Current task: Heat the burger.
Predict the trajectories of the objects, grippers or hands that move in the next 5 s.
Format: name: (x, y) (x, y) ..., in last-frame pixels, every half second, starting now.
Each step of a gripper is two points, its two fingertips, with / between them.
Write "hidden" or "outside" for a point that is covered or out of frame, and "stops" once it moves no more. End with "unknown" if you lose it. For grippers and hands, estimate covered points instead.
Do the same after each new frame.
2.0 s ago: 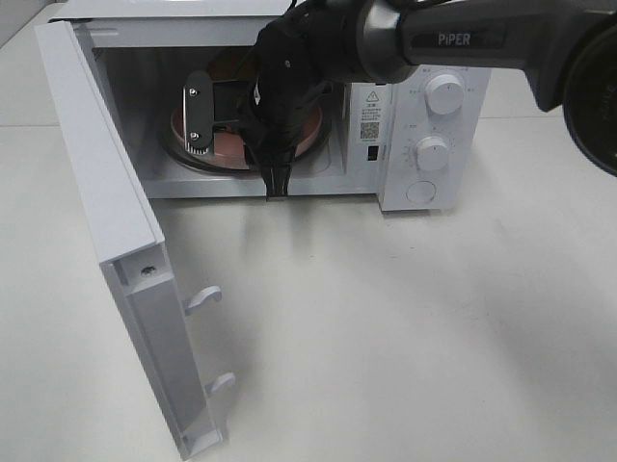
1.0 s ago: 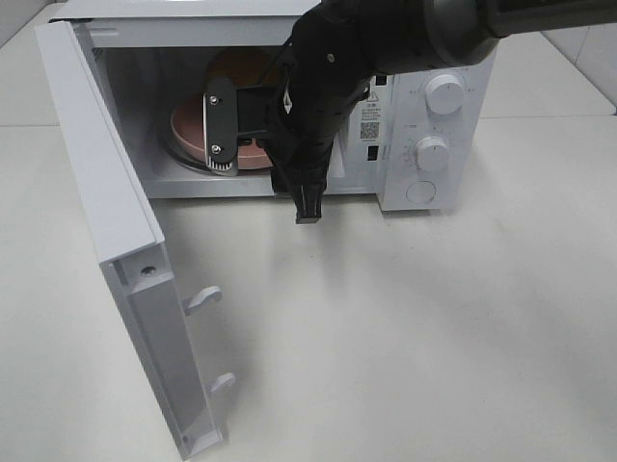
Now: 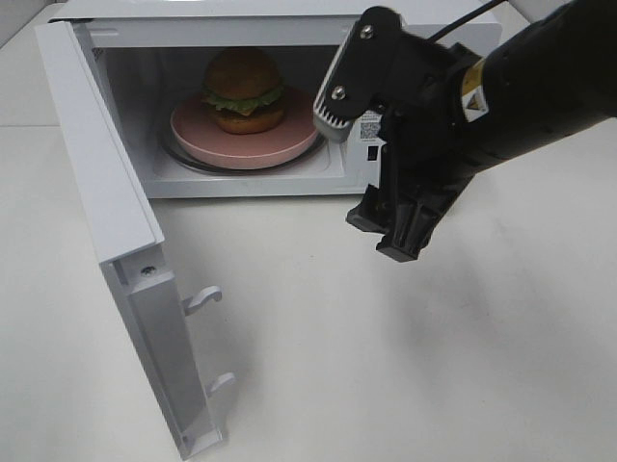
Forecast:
right gripper: (350, 219)/(364, 144) (518, 199)/(541, 134) outside outside outside outside outside outside outside outside outside

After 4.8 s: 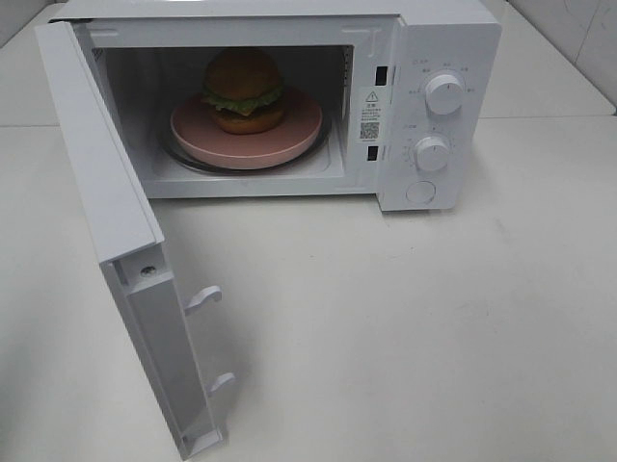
microwave door: (125, 227) (125, 227) (125, 227) (166, 193) (207, 159) (232, 135) (233, 127) (232, 123) stops
left gripper: outside outside outside outside outside (173, 106)/(176, 114) (234, 96)/(237, 103) (288, 98)/(292, 104) (330, 99)/(334, 105) (364, 90)/(368, 97) (355, 107)/(373, 124)

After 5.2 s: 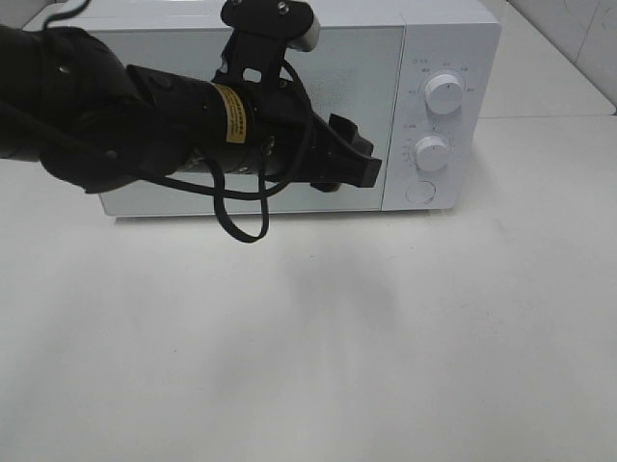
left gripper: (342, 121)/(368, 145) (261, 132)/(280, 146) outside outside outside outside outside outside outside outside outside

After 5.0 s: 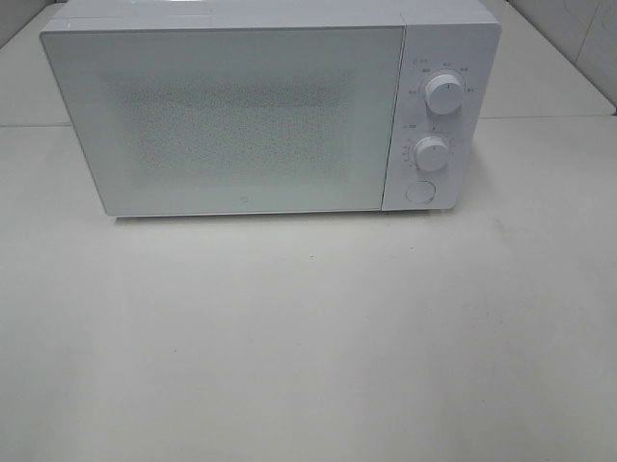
right gripper: outside outside (574, 85)/(583, 67) (525, 104)/(540, 91) (472, 129)/(497, 125) (430, 173)/(469, 171) (406, 165)/(459, 162) (401, 153)/(453, 151) (391, 155)/(444, 153) stops

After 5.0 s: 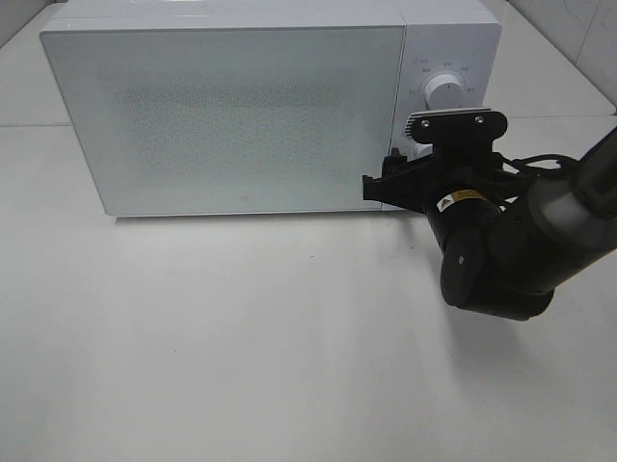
right gripper: (394, 155)/(447, 153) (407, 153)/(447, 152) (417, 147)/(443, 157) (425, 139)/(435, 166) (434, 136)/(426, 169) (436, 136)/(424, 169) (436, 135)/(424, 171) (440, 134)/(425, 181) (443, 119)/(434, 181) (409, 85)/(423, 144) (440, 104)/(426, 142)

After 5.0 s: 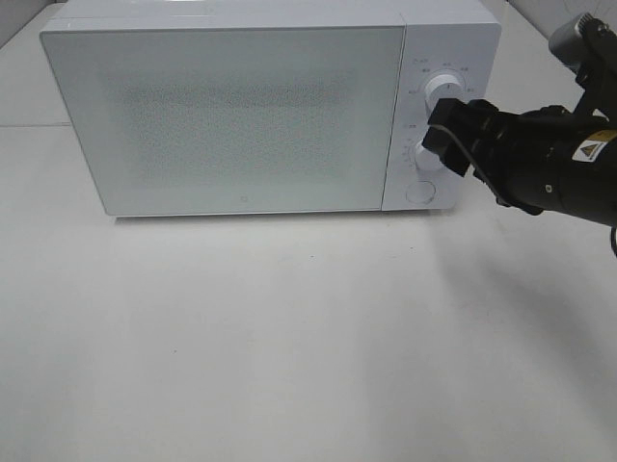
right gripper: (440, 104)/(426, 142) (443, 208)/(480, 173) (558, 269)/(577, 253) outside outside outside outside outside outside outside outside

